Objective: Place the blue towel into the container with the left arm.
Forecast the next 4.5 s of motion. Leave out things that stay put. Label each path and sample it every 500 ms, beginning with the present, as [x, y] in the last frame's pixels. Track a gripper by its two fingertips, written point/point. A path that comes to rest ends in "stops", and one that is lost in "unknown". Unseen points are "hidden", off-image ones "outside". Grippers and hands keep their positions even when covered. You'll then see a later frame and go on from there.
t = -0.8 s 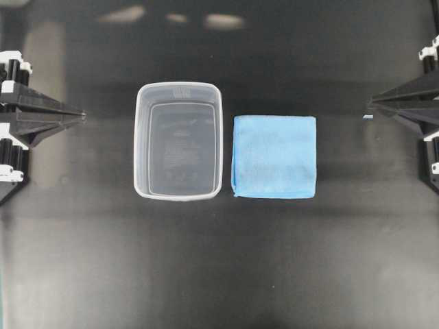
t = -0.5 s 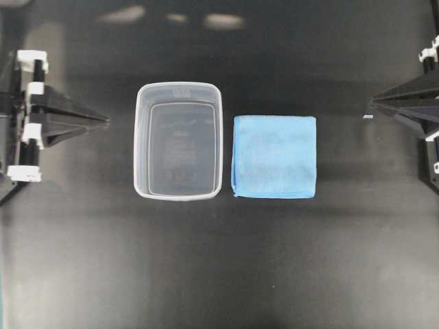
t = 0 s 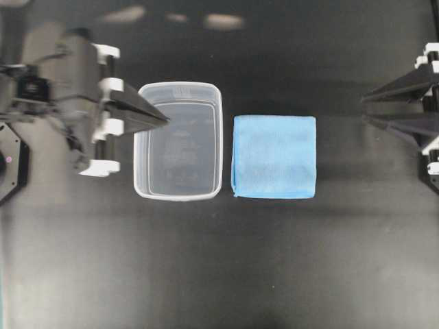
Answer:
blue towel: [274, 157] [274, 157] [274, 157] [275, 158] [274, 163] [264, 154] [227, 146] [192, 137] [188, 138] [185, 139]
robot's left gripper: [162, 116]/[162, 121] [216, 105]/[217, 155] [265, 134]/[261, 179] [266, 148]/[261, 188] [260, 169]/[259, 175] [251, 142]/[250, 149] [174, 128]/[173, 136] [167, 124]/[166, 132] [167, 121]/[166, 129] [161, 108]/[161, 146]
robot's right gripper: [368, 121]/[365, 93] [380, 130]/[375, 76] [418, 111]/[415, 54] [416, 111]/[413, 54] stops

